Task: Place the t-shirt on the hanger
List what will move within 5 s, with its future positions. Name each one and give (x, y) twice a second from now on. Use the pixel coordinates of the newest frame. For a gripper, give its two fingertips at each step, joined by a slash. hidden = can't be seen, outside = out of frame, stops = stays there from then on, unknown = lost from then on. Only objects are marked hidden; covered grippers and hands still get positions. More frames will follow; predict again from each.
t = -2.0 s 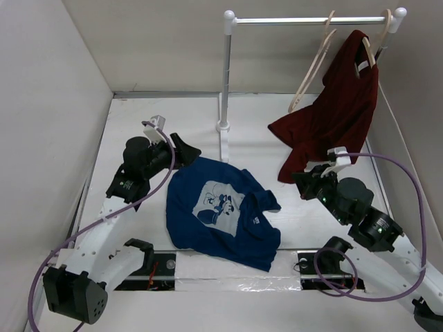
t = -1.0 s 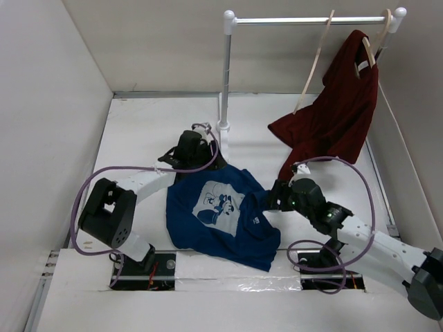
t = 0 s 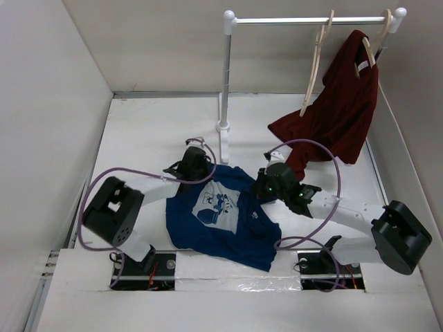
blue t-shirt with cartoon print: (221, 215) (217, 209) (215, 203) (215, 201) (215, 201) (215, 201) (215, 201) (215, 201) (214, 200) (206, 195) (198, 191)
robot's left gripper: (209, 174)/(211, 173) (181, 158)/(184, 157) (222, 159)/(227, 159) (231, 170)/(245, 175) (237, 163)/(248, 168) (243, 163)/(245, 165) (239, 157)/(241, 158) (238, 157)/(240, 158) (235, 161)/(237, 162) (194, 147)/(196, 147) (219, 158)/(221, 158)
robot's right gripper: (251, 188)/(251, 188) (232, 163)/(232, 163) (252, 162)/(252, 162) (254, 161)/(254, 161) (254, 162)/(254, 162) (255, 163)/(255, 163) (254, 171)/(262, 168) (244, 182)/(249, 179) (235, 186)/(239, 184) (212, 152)/(212, 152) (247, 173)/(247, 173)

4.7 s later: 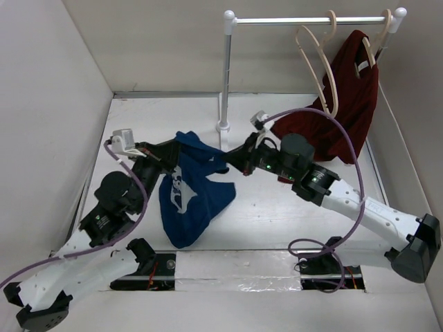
blue t-shirt with cartoon print: (193, 187) (202, 194) (207, 198) (207, 199) (207, 199) (207, 199) (207, 199) (207, 197) (205, 191) (202, 182) (200, 178)
beige hanger: (320, 66) (321, 67) (321, 66) (320, 66) (320, 66) (321, 66) (323, 65) (324, 67) (299, 109) (280, 153) (276, 165)
robot's left gripper: (181, 138)/(183, 138) (229, 166)/(231, 166) (234, 162)/(236, 162) (236, 163)/(238, 163) (236, 163)/(238, 164) (237, 165)/(238, 166) (236, 166)/(238, 166) (237, 164)/(239, 164) (235, 145)/(237, 145) (222, 122)/(224, 122) (222, 121)/(224, 121)
robot's right gripper: (222, 155)/(222, 155) (254, 173)/(254, 173) (258, 172)/(258, 172) (279, 119)/(279, 119) (338, 62)/(357, 63) (329, 78)/(336, 78) (329, 78)/(329, 78) (335, 75)/(335, 75) (301, 130)/(301, 130) (304, 178)/(304, 178) (296, 187)/(296, 187)

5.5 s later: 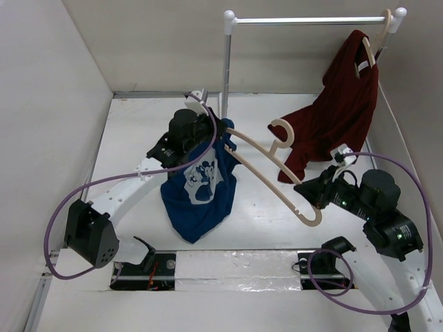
blue t-shirt with cartoon print: (200, 178) (199, 173) (198, 166) (197, 158) (196, 151) (196, 146) (197, 147) (198, 141) (199, 138) (200, 134) (202, 130)
beige hanger: (271, 165) (248, 153) (228, 143) (248, 142) (252, 138) (254, 134) (241, 132) (225, 117) (209, 104) (214, 102) (218, 101)
robot's left gripper: (224, 123)/(226, 123) (223, 113)/(225, 113) (202, 108)/(205, 108) (191, 95)/(193, 95) (186, 89)/(189, 88) (188, 76)/(190, 75) (204, 82)/(206, 82) (211, 100)/(213, 100) (225, 105)/(227, 106) (211, 96)/(226, 98) (187, 72)/(205, 67)
robot's right gripper: (294, 185)/(294, 185) (277, 167)/(277, 167) (243, 165)/(243, 165) (273, 164)/(273, 164) (273, 159)/(273, 159) (281, 156)/(281, 156) (260, 152)/(260, 152) (246, 139)/(246, 139) (232, 121)/(232, 121) (237, 123)/(237, 123) (242, 123)/(242, 123)

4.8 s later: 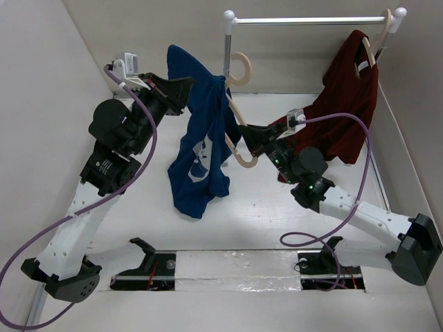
blue t-shirt with cartoon print: (201, 131) (203, 130) (202, 131) (199, 132) (199, 134) (200, 136) (200, 136) (200, 138) (206, 146) (207, 166) (208, 189)
beige hanger: (217, 102) (220, 101) (218, 102) (208, 101) (206, 108) (207, 113) (206, 114) (203, 113) (203, 116) (206, 140) (211, 167)
robot's left gripper: (191, 77)/(194, 77) (205, 80)/(223, 73) (212, 84)/(224, 77) (207, 82)/(211, 79) (208, 91)/(211, 89) (210, 95)/(213, 93) (207, 97)/(210, 95) (203, 89)/(205, 87) (200, 93)/(203, 92) (210, 128)/(211, 127) (212, 156)/(214, 154)
robot's right gripper: (240, 124)/(240, 124) (243, 125)/(243, 125) (236, 128)/(236, 128) (221, 133)/(221, 133) (246, 137)/(246, 137) (225, 172)/(233, 160) (218, 165)/(218, 165) (221, 190)/(221, 190) (230, 199)/(230, 199) (217, 204)/(217, 204) (220, 209)/(230, 198)

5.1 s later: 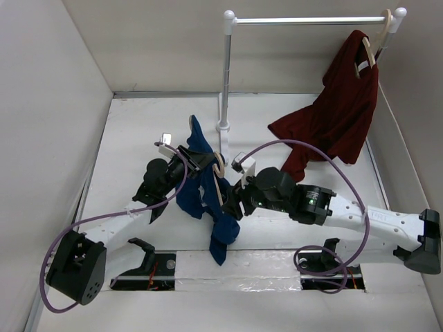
blue t-shirt with cartoon print: (208, 192) (208, 192) (208, 192) (209, 191) (210, 189) (211, 189) (212, 191) (211, 184) (210, 177) (221, 170) (233, 162)
beige hanger: (211, 171) (211, 170) (211, 171) (213, 171) (220, 170) (225, 170) (226, 173) (228, 175) (230, 176) (240, 156) (250, 134)
robot's left gripper: (212, 156)/(214, 154) (212, 155)/(214, 153) (213, 156)/(215, 154) (214, 156)/(215, 154) (201, 144)/(211, 138) (186, 121)/(196, 113) (192, 117)/(199, 114) (195, 113)/(196, 113) (177, 83)/(179, 82) (156, 72)/(158, 70) (151, 61)/(153, 60)
robot's right gripper: (220, 207)/(229, 197) (218, 197)/(222, 193) (218, 196)/(221, 194) (222, 194)/(222, 194) (229, 192)/(229, 192) (236, 193)/(236, 193) (235, 196)/(235, 196) (235, 196)/(235, 196) (238, 195)/(238, 195) (246, 188)/(246, 188) (275, 150)/(275, 150)

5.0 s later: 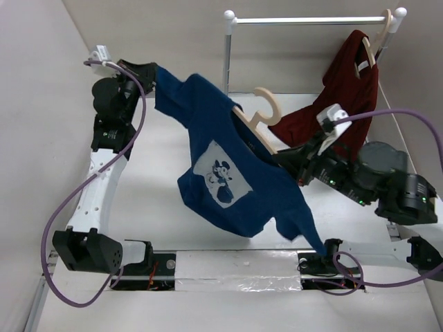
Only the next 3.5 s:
blue t-shirt with cartoon print: (233, 162) (266, 159) (294, 135) (305, 118) (308, 114) (310, 112) stops
beige hanger: (251, 132) (301, 113) (329, 77) (343, 57) (350, 54) stops
robot's left gripper: (154, 64)/(156, 63) (164, 103)/(166, 102) (175, 132)/(178, 133) (175, 139)/(181, 139) (175, 139)/(181, 139) (173, 138)/(184, 140) (164, 136)/(183, 138) (164, 136)/(182, 137)
robot's right gripper: (274, 151)/(274, 151) (312, 126)/(312, 126) (337, 84)/(337, 84) (349, 58)/(349, 58) (354, 64)/(354, 64) (352, 62)/(363, 68) (339, 73)/(362, 76) (300, 135)/(318, 125)

